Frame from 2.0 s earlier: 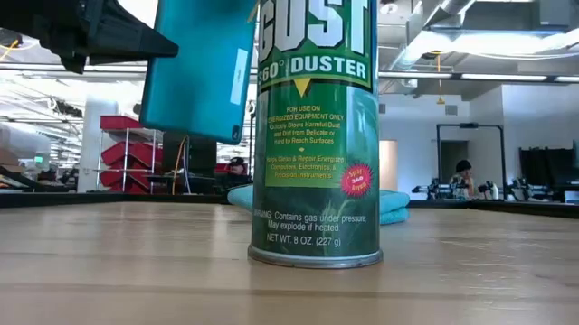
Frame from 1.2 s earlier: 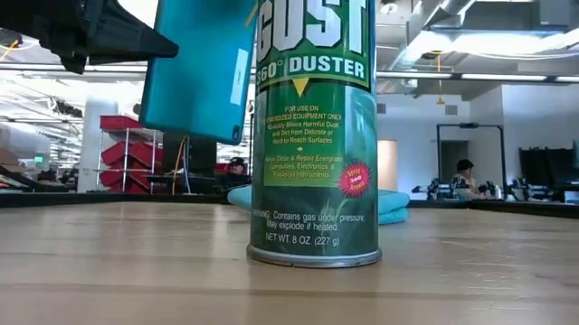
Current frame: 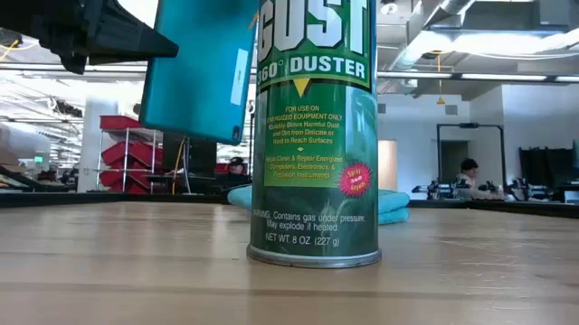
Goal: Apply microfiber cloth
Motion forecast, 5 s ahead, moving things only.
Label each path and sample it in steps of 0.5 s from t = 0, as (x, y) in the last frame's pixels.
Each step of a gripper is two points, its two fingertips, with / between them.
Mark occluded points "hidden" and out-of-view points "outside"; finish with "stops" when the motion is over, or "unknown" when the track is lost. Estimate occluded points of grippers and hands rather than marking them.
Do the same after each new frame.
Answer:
teal tablet: (199, 59) (198, 53) (200, 54) (198, 55) (197, 56) (197, 58) (203, 72) (204, 76) stops
turquoise microfiber cloth: (319, 204) (319, 204) (319, 204) (319, 204) (319, 204) (319, 204) (319, 204) (319, 204) (319, 204) (315, 205) (301, 198)
left gripper: (178, 50)/(175, 51) (177, 44)/(173, 45) (179, 47)/(175, 49) (176, 48)/(173, 50) (175, 49)/(172, 51) (175, 51)/(172, 52) (183, 63)/(179, 65) (185, 67)/(181, 69) (183, 70)/(180, 72) stops
right gripper: outside outside outside outside outside (333, 23)/(339, 38) (333, 135)/(349, 142) (316, 154)/(337, 160) (319, 175)/(340, 178) (323, 196)/(336, 195) (308, 189)/(314, 189)

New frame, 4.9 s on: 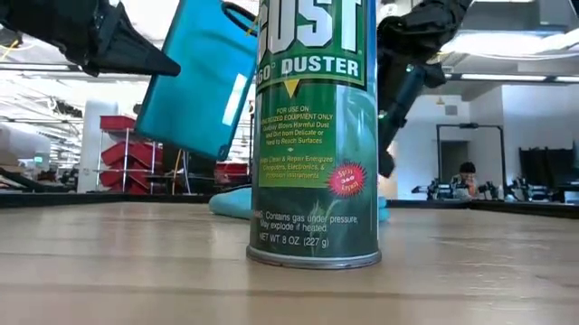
teal tablet: (201, 77) (198, 77) (210, 65) (223, 50) (227, 44) (227, 43) (226, 43) (226, 43) (226, 43) (225, 35) (229, 14)
turquoise microfiber cloth: (300, 204) (302, 172) (287, 124) (266, 69) (247, 37) (235, 30) (242, 23) (256, 31) (250, 19) (245, 34) (236, 43)
left gripper: (180, 70)/(176, 72) (178, 71)/(174, 73) (189, 58)/(186, 60) (202, 44)/(199, 46) (208, 38)/(204, 40) (208, 38)/(204, 40) (207, 39)/(204, 40) (208, 38)/(204, 40) (208, 37)/(204, 39) (207, 28)/(204, 30) outside
right gripper: (308, 199)/(315, 199) (305, 149)/(310, 150) (281, 87)/(286, 90) (256, 32)/(261, 35) (236, 4)/(241, 7) (222, 2)/(226, 5) outside outside outside (235, 5)/(240, 7) (228, 4)/(233, 7)

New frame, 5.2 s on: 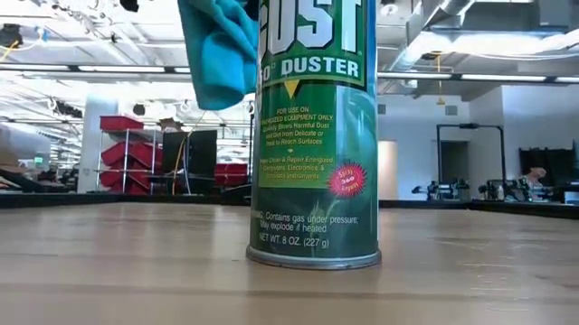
teal tablet: (232, 4) (233, 2) (219, 16) (213, 30) (218, 44) (222, 59) (220, 73) (218, 86) (218, 89) stops
turquoise microfiber cloth: (231, 43) (249, 61) (241, 41) (278, 20) (370, 21) (418, 52) (426, 74) (435, 96) (446, 58) (459, 50) (469, 179)
left gripper: outside outside outside (195, 18)/(191, 20) (200, 32)/(196, 34) (203, 47)/(199, 49) (200, 64)/(196, 67) (196, 82)/(193, 84) (197, 85)/(193, 87) stops
right gripper: (223, 4)/(228, 6) (243, 28)/(248, 31) outside outside outside (424, 23)/(427, 27) (440, 53)/(442, 58) (455, 84)/(457, 88) (462, 43)/(464, 48) (470, 35)/(471, 40) (464, 46)/(456, 57)

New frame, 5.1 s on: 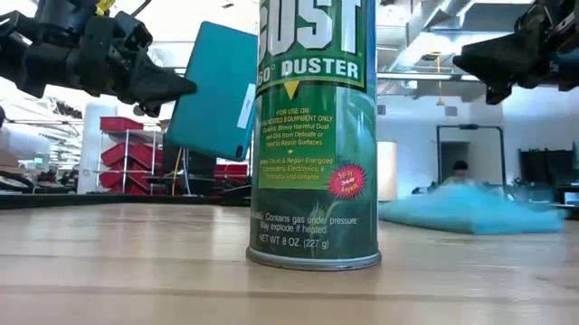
teal tablet: (218, 91) (217, 94) (216, 100) (202, 136) (193, 162) (181, 186) (169, 201) (169, 206) (172, 210) stops
left gripper: (197, 88)/(194, 89) (197, 90)/(194, 92) (196, 95)/(192, 97) (187, 122)/(183, 124) (181, 143)/(177, 147) (168, 170)/(163, 176) (156, 187)/(149, 195) (155, 159)/(151, 170) (157, 120)/(158, 134) (126, 77)/(140, 94) (69, 44)/(97, 69)
right gripper: (462, 48)/(452, 60) (466, 34)/(454, 52) (468, 39)/(456, 56) (469, 38)/(456, 55) (470, 36)/(457, 54) (470, 35)/(457, 53) (470, 35)/(457, 53) (469, 44)/(456, 61) (467, 56)/(455, 70) (472, 66)/(458, 81) (483, 72)/(465, 86)

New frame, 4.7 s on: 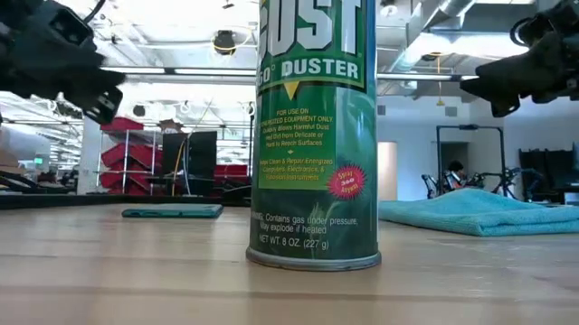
left gripper: (105, 58)/(126, 77) (45, 34)/(78, 63) (32, 18)/(74, 43) (79, 21)/(106, 41) (114, 47)/(132, 64) (134, 65)/(147, 80) (142, 70)/(152, 84) (147, 74)/(156, 87) stops
right gripper: (476, 70)/(460, 85) (489, 73)/(469, 88) (486, 71)/(467, 86) (482, 92)/(466, 104) (483, 86)/(465, 98) (476, 75)/(456, 88) (471, 84)/(452, 97) stops

